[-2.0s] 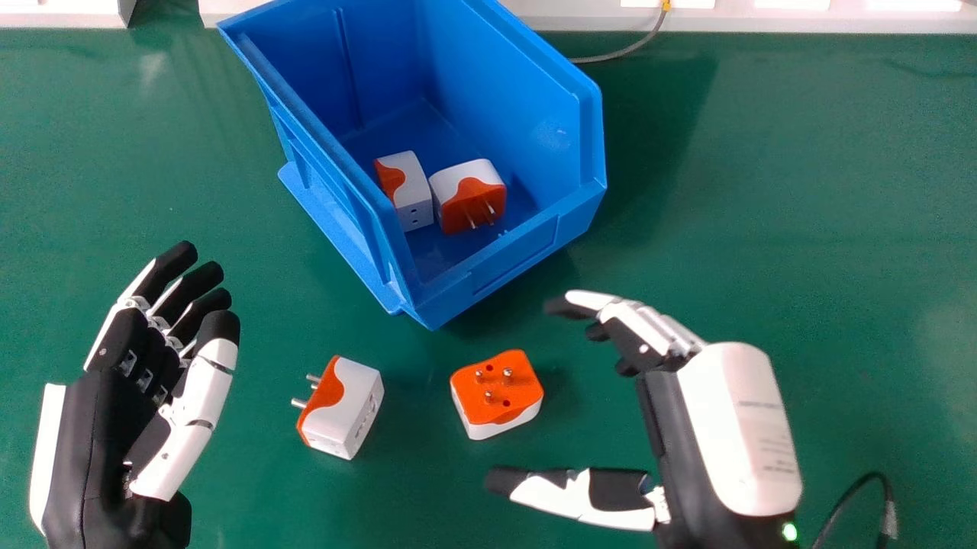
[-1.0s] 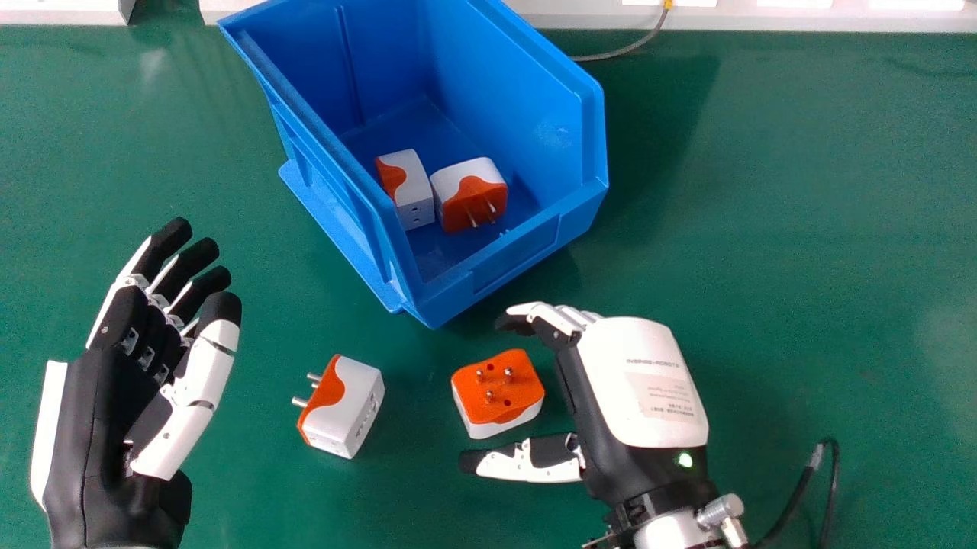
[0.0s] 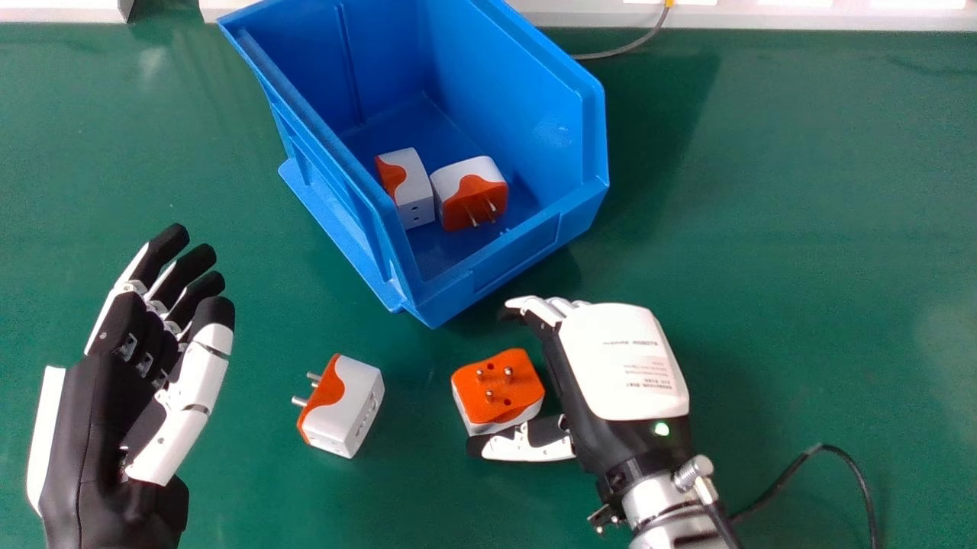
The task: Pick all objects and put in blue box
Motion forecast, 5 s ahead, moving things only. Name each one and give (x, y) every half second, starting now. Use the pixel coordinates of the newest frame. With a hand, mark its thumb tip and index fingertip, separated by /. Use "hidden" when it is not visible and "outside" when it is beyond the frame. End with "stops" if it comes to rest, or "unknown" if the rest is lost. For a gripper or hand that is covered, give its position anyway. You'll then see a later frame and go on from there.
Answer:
orange and white plug adapter: (498, 392) (493, 392) (490, 392) (494, 394) (501, 400) (511, 403) (518, 401) (525, 401) (533, 390) (528, 307) (495, 196)
left robot hand: (220, 303)/(180, 230) (211, 299)/(173, 224) (205, 295)/(165, 219) (202, 293)/(162, 217) (199, 293)/(162, 219) stops
right robot hand: (470, 447)/(501, 314) (468, 444)/(490, 306) (465, 442)/(478, 302) (468, 443)/(466, 326) (480, 447)/(468, 351) (496, 452)/(485, 359) (502, 451)/(494, 356) (506, 455)/(500, 353) (509, 448)/(506, 340) (497, 371)/(494, 253) (460, 263)/(458, 139)

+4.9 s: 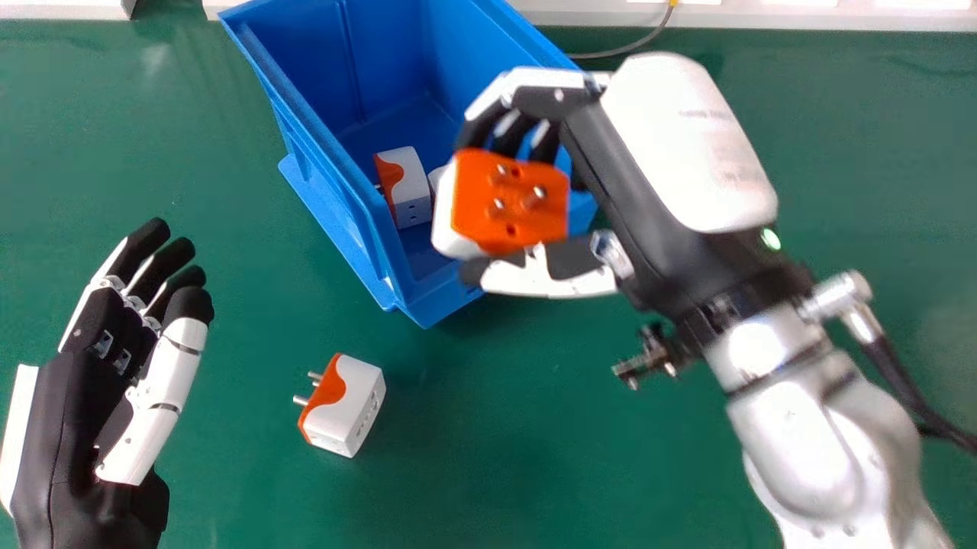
orange and white plug adapter: (501, 204) (471, 161) (441, 118) (439, 117) (450, 137) (452, 143) (457, 151) (462, 160) stops
left robot hand: (194, 293)/(162, 224) (196, 293)/(163, 223) (199, 293)/(164, 222) (200, 292)/(166, 221) (201, 294)/(168, 224) (204, 300)/(172, 232) (206, 305)/(174, 238) (206, 307)/(173, 240) (206, 303)/(173, 236) (206, 294)/(174, 229) (214, 293)/(179, 229)
right robot hand: (464, 273)/(463, 146) (444, 221)/(440, 108) (425, 170)/(417, 69) (427, 164)/(418, 74) (437, 181)/(427, 97) (438, 188)/(426, 104) (442, 194)/(430, 111) (446, 195)/(427, 95) (441, 189)/(412, 55) (438, 180)/(409, 37) (456, 194)/(426, 26)

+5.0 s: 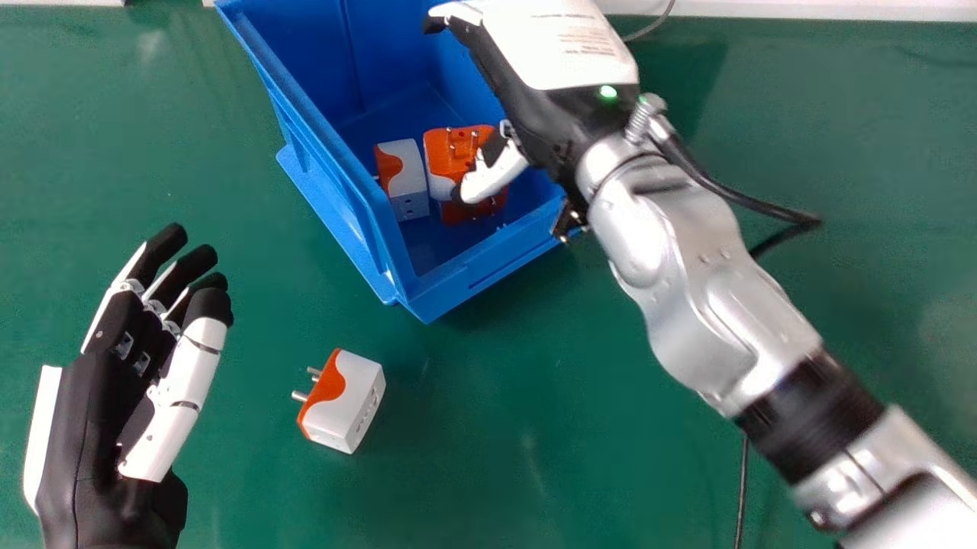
left robot hand: (214, 293)/(179, 229) (207, 294)/(172, 227) (198, 299)/(162, 231) (191, 299)/(155, 231) (188, 296)/(154, 228) (180, 300)/(144, 231) (176, 305)/(138, 238) (178, 306)/(140, 238) (179, 300)/(143, 234) (180, 295)/(144, 229) (181, 290)/(145, 225)
right robot hand: (456, 194)/(426, 26) (493, 316)/(470, 105) (506, 469)/(484, 267) (490, 540)/(455, 377) (417, 547)/(367, 450) (360, 547)/(318, 414) (335, 547)/(349, 344) (330, 547)/(376, 336) (329, 547)/(372, 353) (326, 539)/(366, 350) (322, 524)/(363, 337)

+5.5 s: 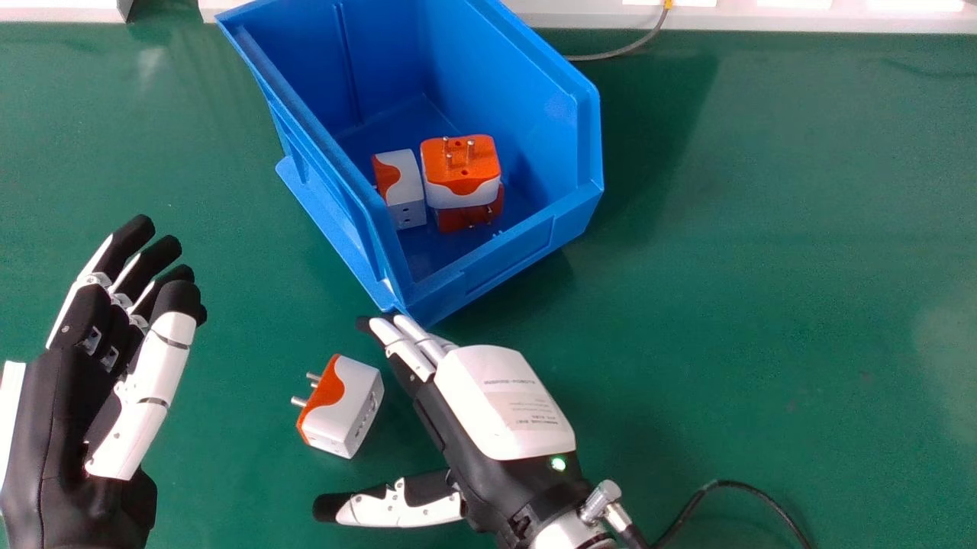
left robot hand: (183, 285)/(147, 221) (185, 285)/(148, 220) (183, 285)/(147, 221) (185, 288)/(148, 223) (180, 289)/(142, 223) (175, 290)/(136, 224) (169, 291)/(130, 224) (166, 290)/(125, 224) stops
right robot hand: (318, 508)/(360, 323) (318, 517)/(356, 331) (305, 525)/(334, 346) (307, 515)/(327, 346) (315, 504)/(326, 347) (323, 492)/(326, 347) (331, 480)/(325, 348) (343, 475)/(333, 358) (345, 475)/(334, 361) (340, 479)/(329, 364) (333, 483)/(319, 368)

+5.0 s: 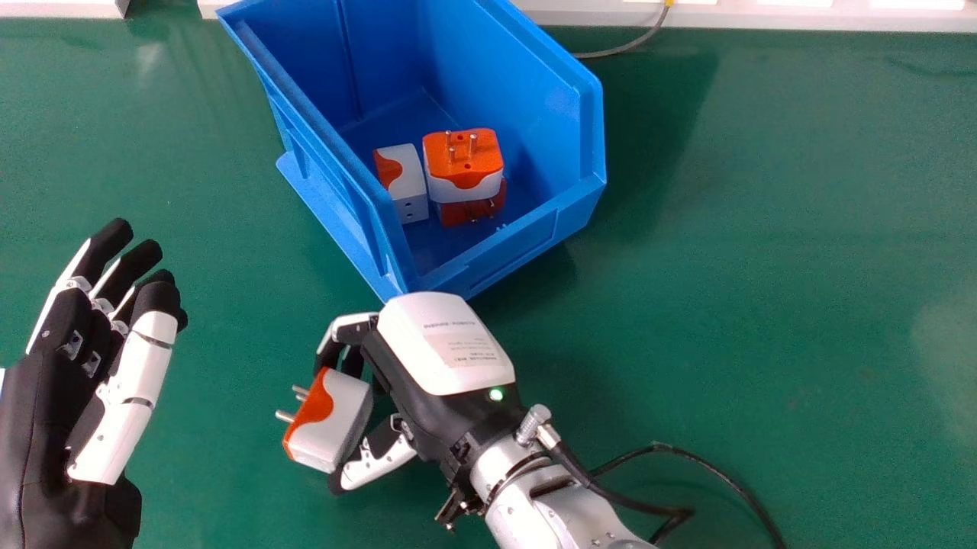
orange and white plug adapter: (327, 419) (298, 416) (322, 404) (424, 371) (503, 306) (509, 198) (465, 127) (432, 122) (420, 128) stops
left robot hand: (162, 285)/(125, 223) (160, 285)/(124, 221) (145, 282)/(108, 227) (141, 276)/(110, 222) (142, 271)/(115, 218) (148, 268)/(122, 215) (152, 265)/(126, 214) (154, 266)/(127, 215) (154, 270)/(125, 219) (153, 276)/(122, 224) (157, 278)/(126, 225)
right robot hand: (333, 483)/(319, 368) (301, 488)/(289, 360) (321, 485)/(310, 340) (415, 454)/(416, 303) (485, 390)/(498, 234) (489, 282)/(504, 126) (453, 205)/(458, 61) (432, 189)/(426, 64) (426, 188)/(412, 73) (426, 186)/(408, 78) (437, 188)/(416, 80)

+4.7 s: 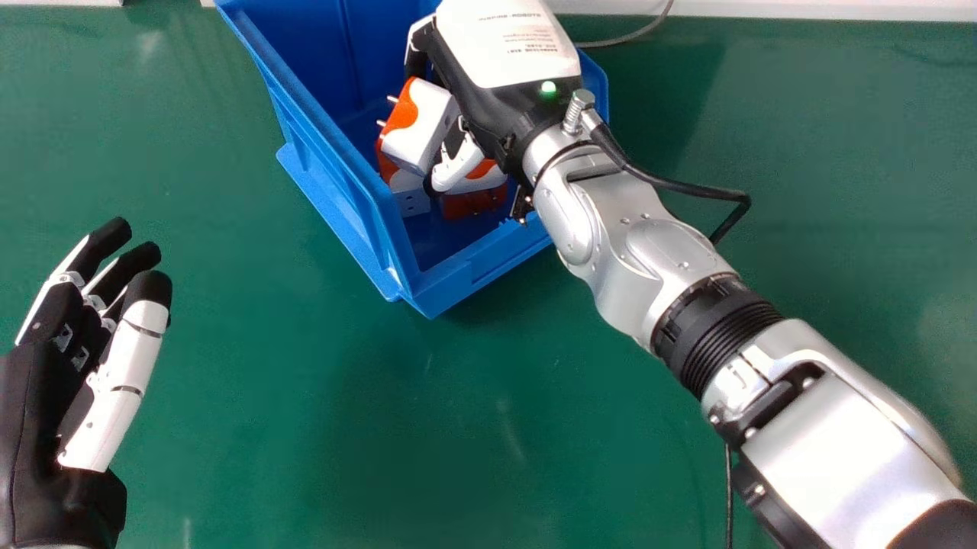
orange and white plug adapter: (466, 157) (469, 156) (470, 155) (474, 148) (482, 137) stops
orange and white plug adapter: (418, 127) (426, 136) (423, 136) (416, 145) (413, 199) (415, 227) stops
left robot hand: (154, 276)/(124, 223) (159, 279)/(128, 227) (161, 282)/(130, 230) (161, 284)/(130, 232) (159, 284)/(127, 231) (161, 279)/(128, 226) (166, 266)/(133, 214) (174, 250)/(140, 198) (173, 246)/(140, 194) (194, 229)/(164, 179) (211, 217)/(183, 168)
right robot hand: (427, 183)/(409, 75) (443, 192)/(421, 84) (438, 192)/(423, 85) (436, 195)/(422, 76) (432, 203)/(415, 56) (423, 202)/(406, 46) (420, 185)/(404, 27) (421, 160)/(409, 0) (495, 186)/(511, 0) (607, 195)/(628, 68) (696, 203)/(721, 122)

